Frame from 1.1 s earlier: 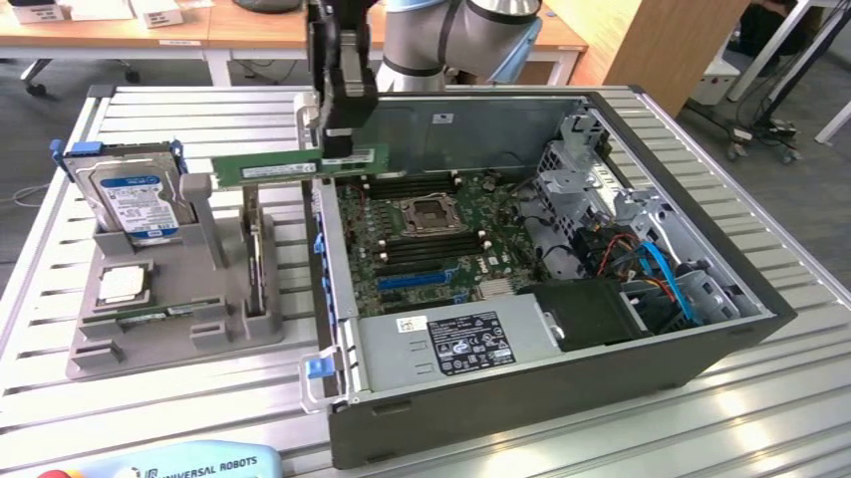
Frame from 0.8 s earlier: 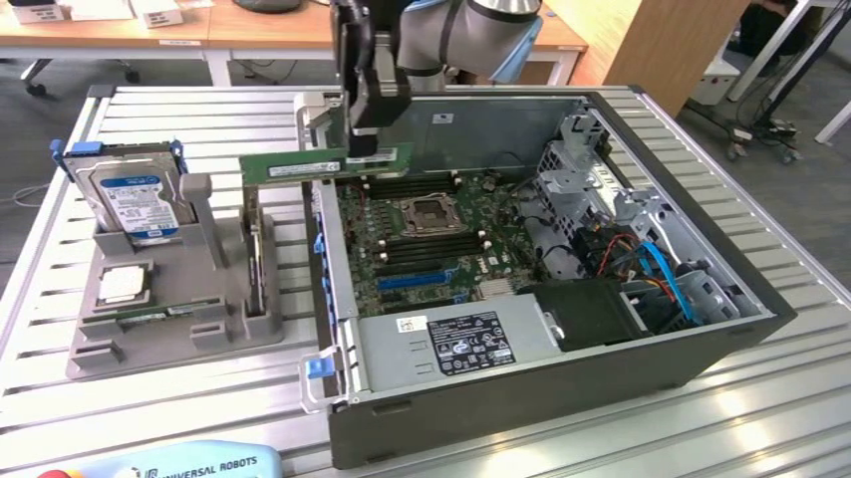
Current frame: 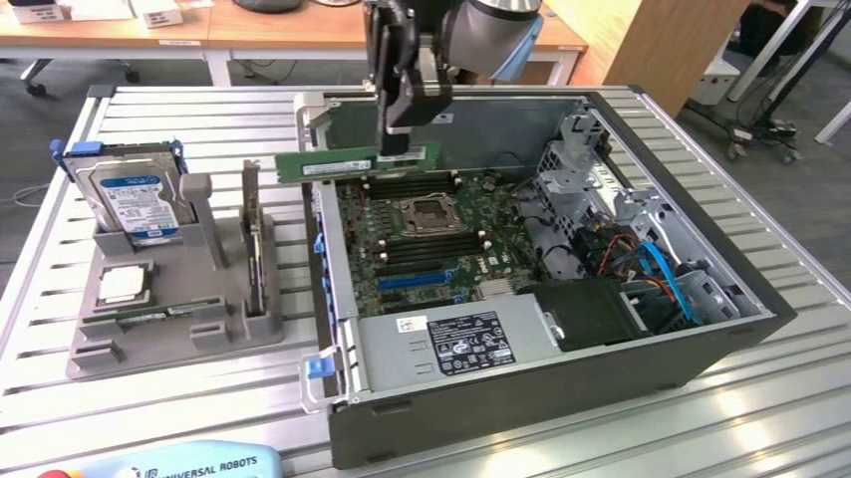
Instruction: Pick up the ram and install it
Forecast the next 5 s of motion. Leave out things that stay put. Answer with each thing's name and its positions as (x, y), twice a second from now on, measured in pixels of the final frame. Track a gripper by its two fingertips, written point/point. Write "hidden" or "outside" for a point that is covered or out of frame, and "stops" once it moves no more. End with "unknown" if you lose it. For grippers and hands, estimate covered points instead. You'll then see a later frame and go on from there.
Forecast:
green RAM stick: (358, 162) (376, 161) (395, 161) (414, 160) (432, 159) (448, 159) (460, 159) (469, 159) (475, 159) stops
gripper: (394, 148)/(394, 149) (414, 147)/(414, 148) (433, 146)/(433, 147) (452, 145)/(452, 146) (468, 145)/(469, 146) (483, 145)/(484, 146) (494, 145)/(495, 146) (500, 146)/(501, 147) stops

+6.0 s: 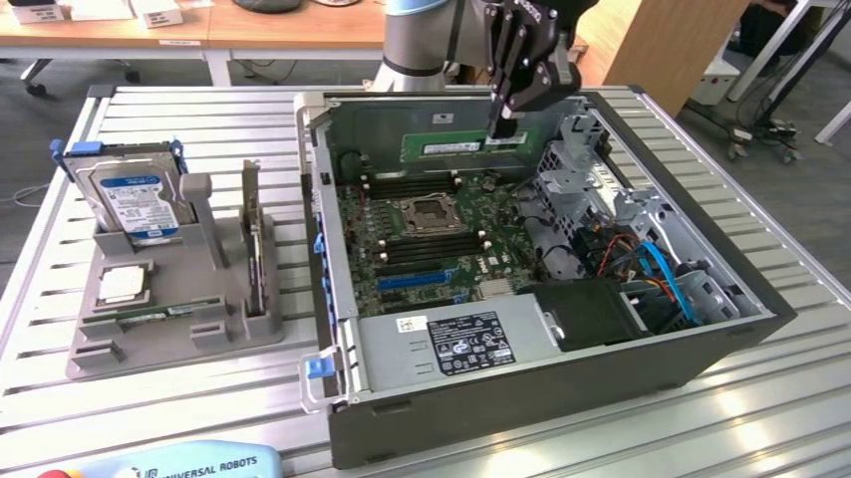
green RAM stick: (468, 145) (463, 135) (457, 128) (453, 121) (452, 121) (451, 127) (451, 135) (450, 140) (449, 143) stops
gripper: (497, 130)/(497, 131) (492, 122)/(492, 123) (486, 115)/(487, 116) (482, 108)/(482, 109) (481, 109)/(481, 109) (479, 117)/(479, 117) (477, 124)/(477, 124) (476, 128)/(476, 129) (475, 131)/(475, 132) stops

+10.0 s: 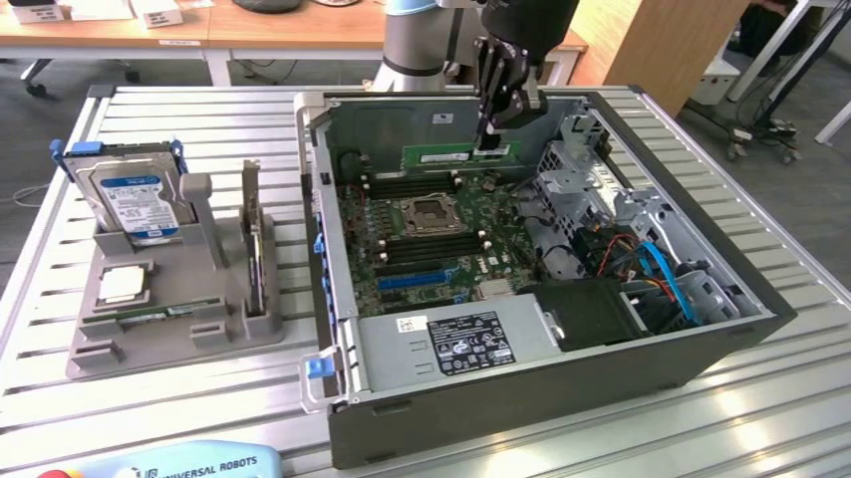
green RAM stick: (460, 155) (459, 160) (459, 164) (459, 166) (459, 166) (458, 167) (457, 169) (455, 173) (454, 178) (453, 182) (453, 185)
gripper: (484, 145)/(485, 145) (483, 148)/(484, 149) (482, 153)/(482, 154) (481, 155)/(482, 156) (481, 155)/(482, 156) (481, 155)/(482, 156) (481, 158)/(481, 159) (479, 163)/(480, 164) (478, 167)/(478, 168) (477, 172)/(477, 173) (475, 176)/(476, 177)

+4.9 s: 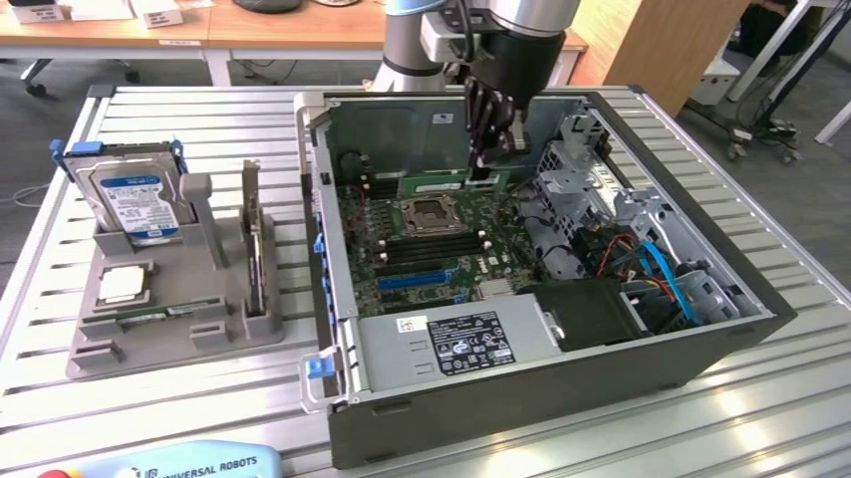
green RAM stick: (453, 185) (452, 188) (452, 191) (452, 194) (451, 197) (451, 200) (450, 203) (449, 206) (448, 209) stops
gripper: (476, 175)/(476, 176) (475, 179)/(475, 180) (474, 182)/(474, 183) (473, 185)/(473, 186) (472, 187)/(473, 188) (472, 190)/(472, 191) (470, 193)/(471, 194) (470, 196)/(470, 197) (469, 199)/(469, 200) stops

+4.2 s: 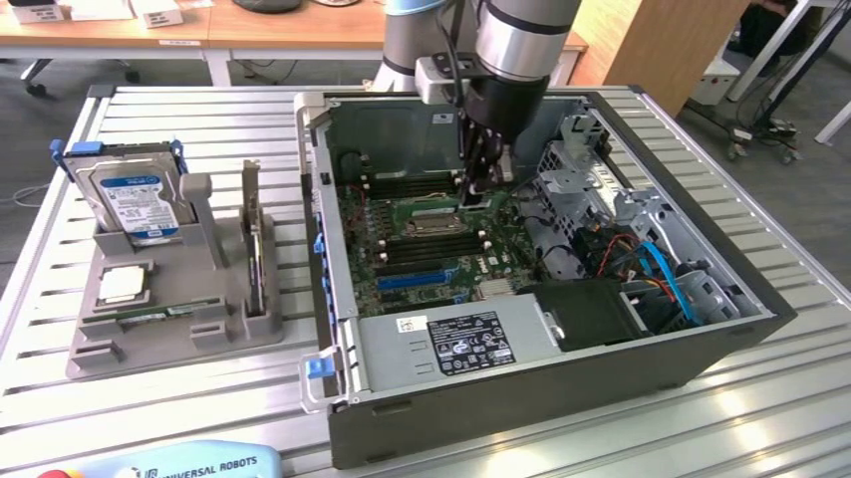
green RAM stick: (448, 210) (447, 212) (447, 214) (446, 216) (445, 218) (445, 218) (445, 220) (444, 222) stops
gripper: (469, 200)/(469, 201) (468, 203)/(468, 204) (467, 206)/(467, 206) (466, 208)/(467, 209) (466, 209)/(466, 210) (466, 209)/(466, 210) (466, 210)/(466, 211) (465, 213)/(465, 214) stops

